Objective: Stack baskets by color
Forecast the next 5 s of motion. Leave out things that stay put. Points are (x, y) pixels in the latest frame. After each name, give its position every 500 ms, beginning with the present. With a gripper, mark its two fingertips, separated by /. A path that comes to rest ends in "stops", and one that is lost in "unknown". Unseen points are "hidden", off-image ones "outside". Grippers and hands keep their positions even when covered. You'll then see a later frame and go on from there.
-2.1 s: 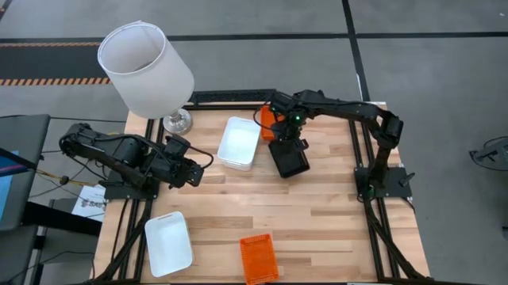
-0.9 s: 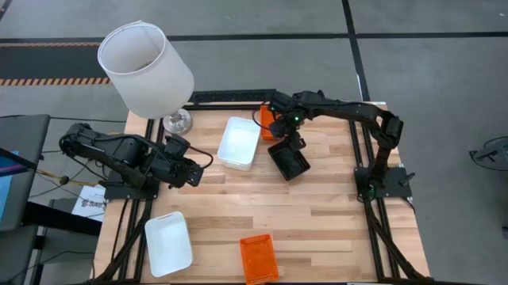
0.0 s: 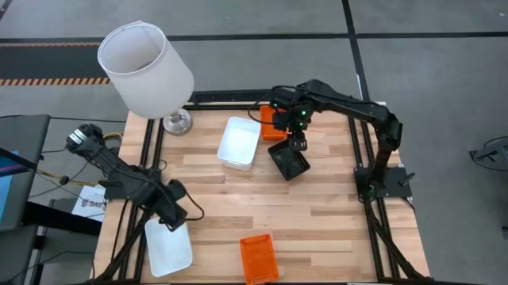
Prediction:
white basket: (168, 244) (168, 244) (201, 225) (234, 206) (247, 198) (247, 198) (250, 200) (257, 197) (254, 151) (244, 120) (238, 129)
robot's left gripper: (167, 205)/(172, 213) (163, 215)/(167, 224) (187, 209)/(192, 215) (232, 173)/(236, 175) (230, 174)/(233, 175) (204, 148)/(206, 149) (202, 149)/(204, 150) (201, 149)/(204, 150) stops
robot's right gripper: (291, 143)/(291, 132) (292, 148)/(291, 138) (295, 150)/(294, 140) (296, 147)/(297, 137) (271, 155)/(277, 147) (254, 184)/(260, 176) (258, 192)/(262, 185) (262, 188)/(262, 187) (258, 151)/(258, 151) (253, 119)/(253, 119) (248, 138)/(249, 138)

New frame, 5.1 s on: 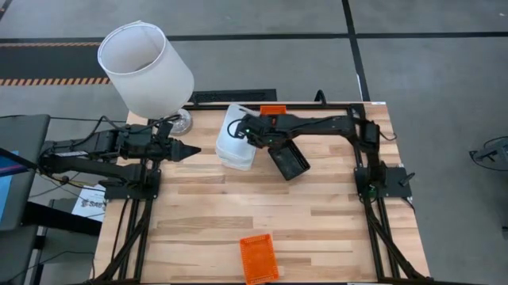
white basket: (237, 132) (240, 131) (241, 132) (241, 133) (238, 136) (240, 141) stops
orange basket: (259, 259) (259, 259) (259, 259) (259, 259) (259, 259) (259, 259) (259, 259) (259, 259) (259, 259) (262, 259) (269, 232)
robot's right gripper: (249, 140)/(249, 140) (254, 139)/(254, 139) (255, 140)/(255, 140) (255, 140)/(255, 140) (250, 141)/(253, 142) (254, 146)/(260, 147) (254, 144)/(265, 143) (274, 176)/(285, 171) (268, 231)/(280, 226) (266, 249)/(275, 246) (275, 222)/(275, 222)

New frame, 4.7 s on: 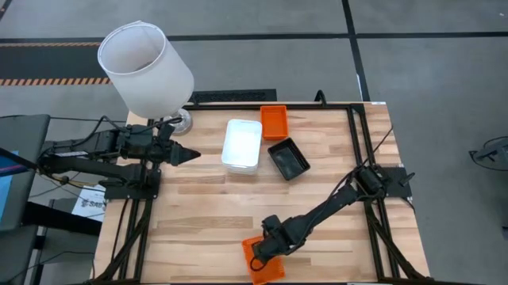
orange basket: (263, 260) (275, 203) (294, 105) (283, 111) (274, 116) (276, 119) stops
robot's left gripper: (197, 152)/(200, 154) (197, 151)/(200, 152) (195, 136)/(198, 137) (190, 123)/(194, 122) (187, 118)/(191, 116) (186, 117)/(190, 115) (186, 117)/(190, 115) (190, 122)/(193, 121) (192, 127)/(192, 129) (152, 126)/(148, 137) (174, 144)/(169, 152)
robot's right gripper: (271, 245)/(272, 244) (279, 184)/(279, 183) (301, 98)/(301, 98) (285, 99)/(285, 99) (279, 108)/(279, 108) (282, 112)/(283, 112) (281, 111)/(285, 111) (279, 104)/(287, 102) (274, 139)/(279, 133) (302, 150)/(304, 138) (330, 152)/(329, 143)

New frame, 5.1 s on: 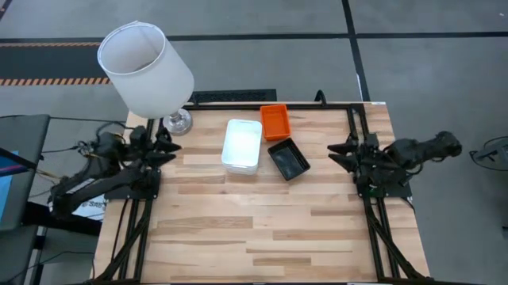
robot's left gripper: (179, 147)/(174, 154) (189, 161)/(184, 168) (193, 176)/(188, 184) (194, 181)/(189, 188) stops
robot's right gripper: (329, 156)/(328, 147) (327, 161)/(326, 153) (321, 159)/(322, 152) stops

